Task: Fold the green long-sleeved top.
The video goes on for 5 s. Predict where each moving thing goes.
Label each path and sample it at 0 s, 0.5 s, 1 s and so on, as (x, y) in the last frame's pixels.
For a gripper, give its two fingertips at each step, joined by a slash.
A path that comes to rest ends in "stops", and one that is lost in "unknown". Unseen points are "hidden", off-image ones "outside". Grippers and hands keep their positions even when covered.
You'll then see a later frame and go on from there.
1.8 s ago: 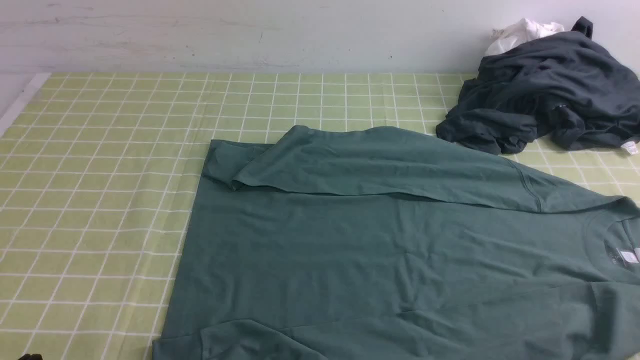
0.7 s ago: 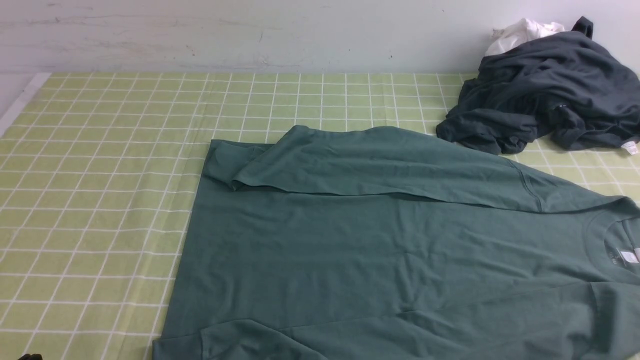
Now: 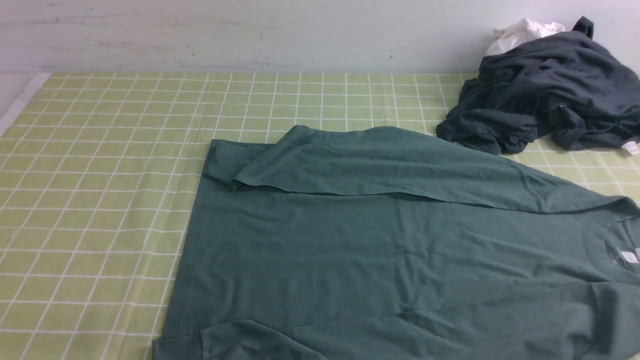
robot's left gripper: outside outside (57, 320)/(57, 320) outside (156, 346)/(174, 347) (184, 283)/(185, 283) (206, 192)/(206, 192) (205, 151)/(223, 156) (209, 163)/(222, 165) (214, 141)/(214, 141) (208, 165)/(226, 169)
robot's right gripper: outside outside outside (532, 273)/(533, 272) (527, 275)/(527, 275) (527, 273)/(528, 272) (529, 268)/(530, 267) (530, 266)/(531, 266) (527, 268)/(527, 267) stops

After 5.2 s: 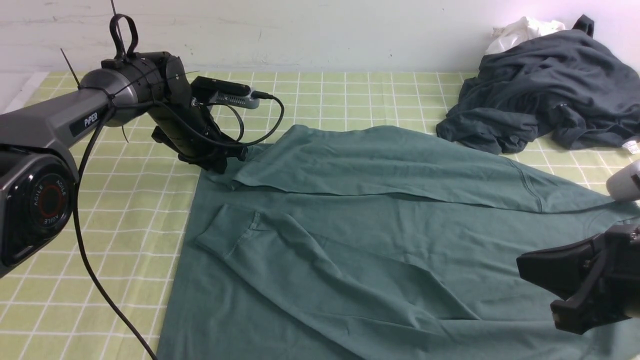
green long-sleeved top: (402, 255) (400, 252) (400, 254) (400, 257) (400, 260) (400, 261) (400, 261) (400, 261) (400, 261) (400, 260) (393, 215)
robot's left gripper: (215, 168)/(221, 169) (227, 118)/(229, 118) (185, 196)/(187, 197) (161, 281)/(174, 285) outside outside outside outside outside outside (187, 157)/(187, 157)
robot's right gripper: (524, 265)/(524, 265) (524, 265)/(524, 265) (523, 267)/(524, 266) (519, 268)/(519, 267) (513, 276)/(514, 276) (512, 276)/(513, 275) (516, 242)/(517, 241) (608, 349)/(601, 320) outside/(602, 356) (605, 344)/(605, 343) (572, 181)/(573, 180)

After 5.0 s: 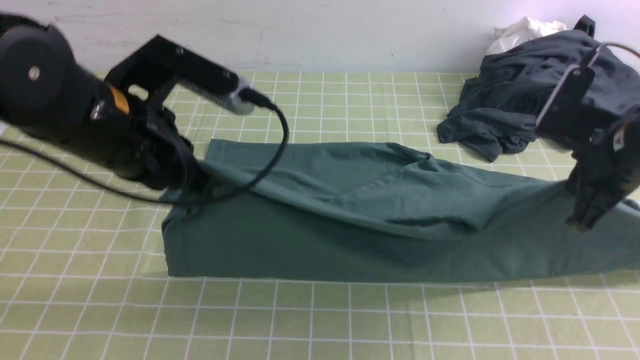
green long-sleeved top: (392, 217) (400, 196) (402, 199) (402, 199) (402, 198) (402, 198) (402, 198) (409, 197) (395, 198) (364, 200) (343, 202)
robot's left gripper: (187, 170)/(187, 170) (209, 118)/(209, 118) (187, 98)/(214, 106) (187, 139)/(187, 139) outside outside (21, 308)/(21, 308) (29, 287)/(29, 287) (37, 282)/(37, 283) (39, 283)/(39, 283) (49, 292)/(49, 292)
robot's right gripper: (576, 188)/(576, 187) (537, 147)/(538, 147) (518, 146)/(532, 138) (440, 185)/(440, 185) (479, 93)/(483, 92) (607, 149)/(633, 153) (619, 222)/outside (621, 226)/(627, 227) (636, 76)/(638, 76) (288, 120)/(290, 120) (235, 150)/(262, 144)

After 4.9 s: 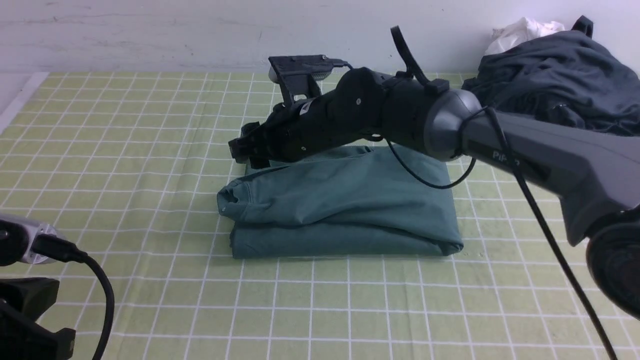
robot's left gripper: (47, 293)/(47, 293) (54, 282)/(54, 282) (54, 281)/(54, 281) (54, 281)/(54, 281) (54, 281)/(54, 281) (54, 282)/(54, 282) (54, 282)/(54, 282) (54, 282)/(54, 282) (51, 294)/(51, 294) (43, 355)/(43, 355) outside
robot's right gripper: (236, 154)/(263, 148) (272, 207)/(274, 206) outside outside (630, 298)/(630, 298) outside outside outside stops

